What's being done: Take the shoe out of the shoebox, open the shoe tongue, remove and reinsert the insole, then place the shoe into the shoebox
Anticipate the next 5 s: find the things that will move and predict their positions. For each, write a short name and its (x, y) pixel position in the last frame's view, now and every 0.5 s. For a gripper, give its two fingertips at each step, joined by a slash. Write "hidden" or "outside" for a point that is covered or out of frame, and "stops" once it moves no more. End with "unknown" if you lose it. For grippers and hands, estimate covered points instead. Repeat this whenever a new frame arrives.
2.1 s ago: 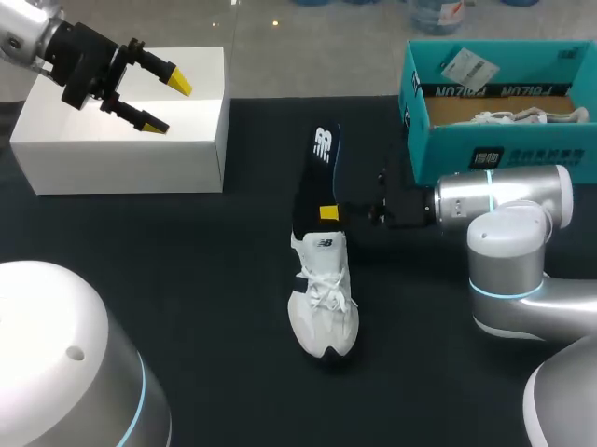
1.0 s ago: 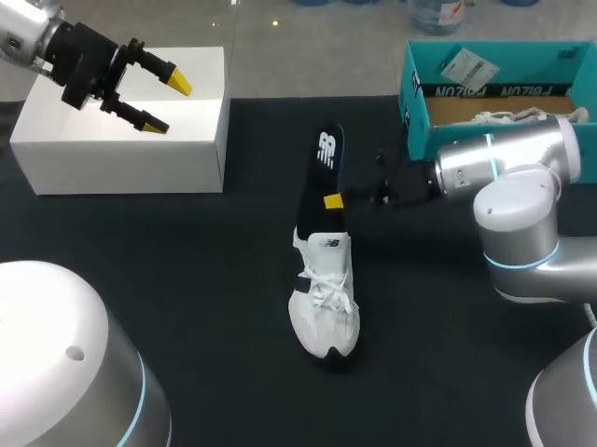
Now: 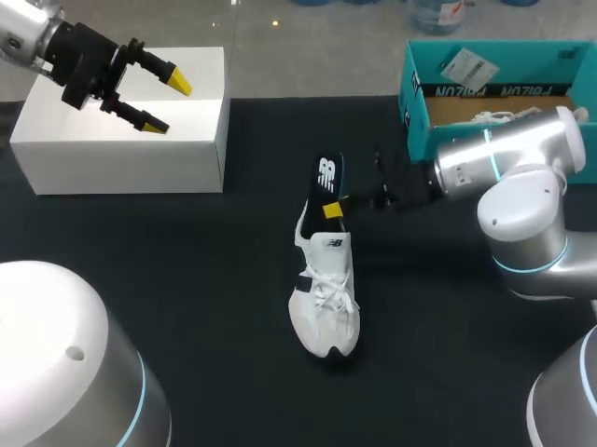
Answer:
black insole: (324, 227) (322, 235) (319, 243) (319, 249) (319, 254) (320, 265) (321, 265) (321, 269) (322, 275) stops
robot's right gripper: (325, 216)/(331, 212) (327, 210)/(328, 210) (322, 232)/(322, 232) (323, 212)/(329, 208) (327, 215)/(327, 215) (325, 240)/(325, 240) (324, 220)/(333, 215) (329, 214)/(329, 214) (327, 228)/(327, 228) (325, 228)/(328, 227) (317, 212)/(339, 208)

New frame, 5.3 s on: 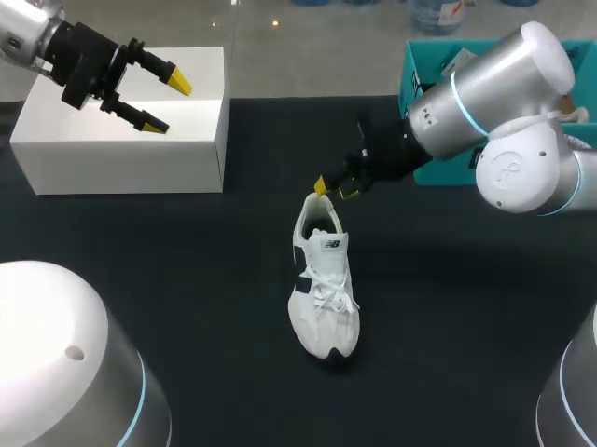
robot's right gripper: (317, 193)/(341, 195) (325, 194)/(327, 194) (326, 204)/(326, 204) (316, 225)/(316, 225) (317, 238)/(317, 238) (317, 240)/(317, 240) (322, 248)/(322, 248) (320, 248)/(320, 248) (324, 245)/(324, 245) (312, 247)/(327, 245) (297, 250)/(343, 244)

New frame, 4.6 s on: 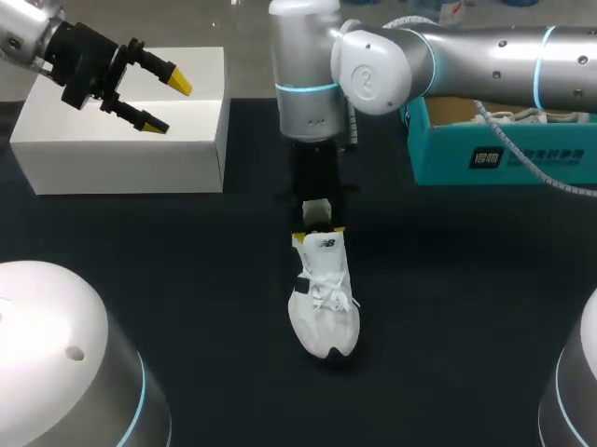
robot's right gripper: (308, 247)/(330, 244) (296, 251)/(343, 244) (295, 252)/(343, 245) (294, 255)/(343, 248) (293, 264)/(343, 258) (297, 277)/(349, 273) (314, 269)/(335, 266) (337, 262)/(337, 262) (340, 262)/(340, 262) (340, 253)/(340, 253) (337, 245)/(337, 245)

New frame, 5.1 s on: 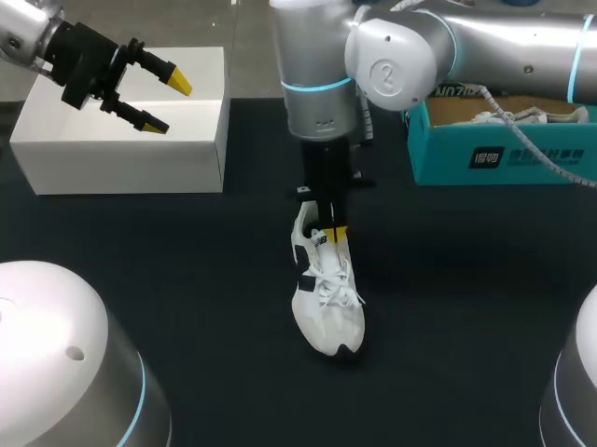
robot's right gripper: (335, 242)/(335, 242) (331, 250)/(331, 250) (326, 228)/(326, 228) (332, 230)/(332, 230) (330, 205)/(330, 205) (323, 202)/(323, 202) (328, 191)/(328, 191) (326, 192)/(322, 176) (320, 203)/(317, 185) (318, 219)/(314, 200) (317, 223)/(314, 206)

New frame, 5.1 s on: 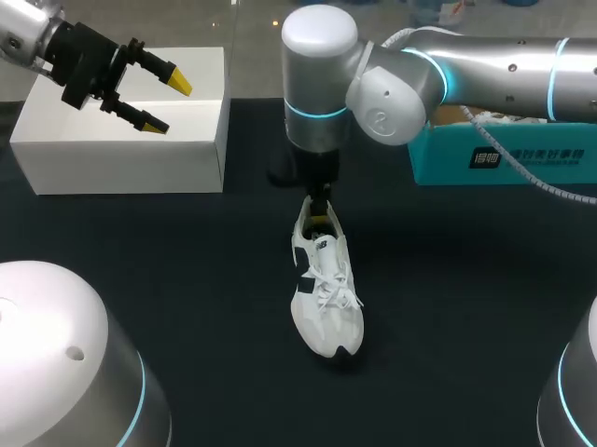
white sneaker: (326, 278) (339, 254) (352, 223) (371, 170) (393, 137) (425, 130) (456, 123) (491, 115) (527, 106) (543, 97) (566, 82)
black insole: (326, 284) (338, 259) (351, 228) (370, 175) (385, 143) hidden hidden hidden hidden hidden hidden
robot's right gripper: (318, 221)/(315, 207) (319, 209)/(319, 205) (338, 159)/(337, 154) (358, 101)/(358, 97) (372, 68)/(372, 63) (373, 69)/(373, 64) (416, 54)/(414, 49) (484, 49)/(482, 44) (501, 44)/(499, 40) (500, 41)/(498, 37) (532, 23)/(530, 19)

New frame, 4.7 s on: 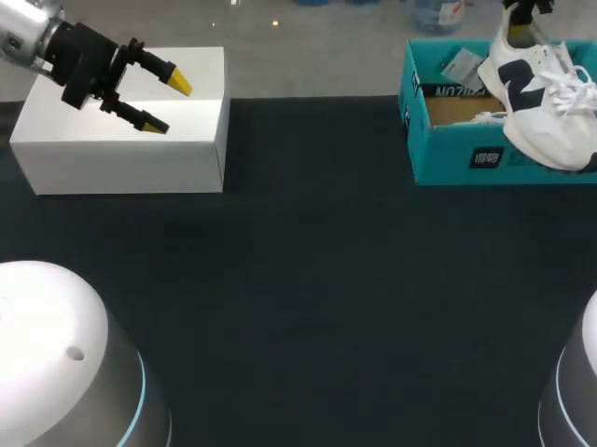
white sneaker: (548, 93) (578, 75) (587, 64) (595, 52) (573, 48) (542, 45) (525, 34) (521, 24) (520, 9) (521, 20) (521, 47)
robot's right gripper: (510, 33)/(508, 28) (541, 19)/(540, 15) (564, 10)/(563, 7) (577, 6)/(576, 3) (579, 3)/outside (589, 1)/outside outside (595, 5)/outside outside (594, 15)/outside (595, 37)/outside

